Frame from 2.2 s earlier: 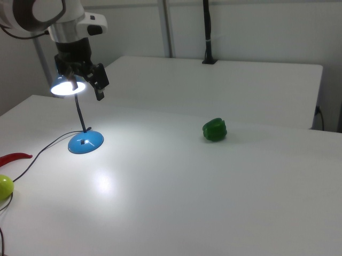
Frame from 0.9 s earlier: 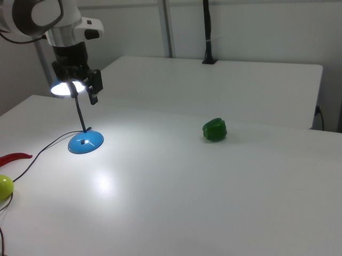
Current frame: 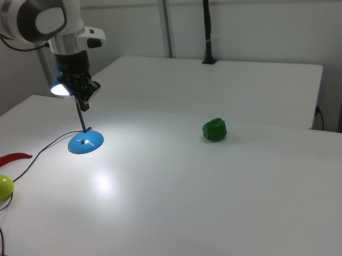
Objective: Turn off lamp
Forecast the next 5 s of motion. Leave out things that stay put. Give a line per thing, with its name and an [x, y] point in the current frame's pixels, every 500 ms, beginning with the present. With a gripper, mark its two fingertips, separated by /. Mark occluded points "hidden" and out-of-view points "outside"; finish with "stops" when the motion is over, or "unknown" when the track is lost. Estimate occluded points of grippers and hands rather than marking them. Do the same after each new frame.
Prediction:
gripper: [86, 109]/[86, 109] [81, 116]/[81, 115] [87, 120]/[87, 120] [90, 134]/[90, 133] [88, 142]/[88, 142] [83, 142]/[83, 142] [81, 146]/[81, 146] [81, 143]/[81, 143] [83, 139]/[83, 139] stops

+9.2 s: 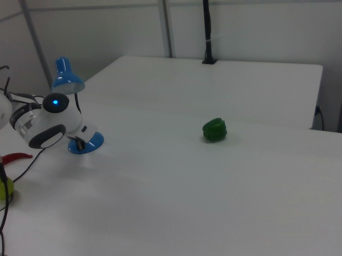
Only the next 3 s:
gripper: [83, 142]/[83, 141] [84, 143]/[84, 143] [80, 142]/[80, 142] [87, 142]/[84, 135] [103, 155]/[90, 140] [97, 134]/[80, 124] [79, 111]/[58, 103]

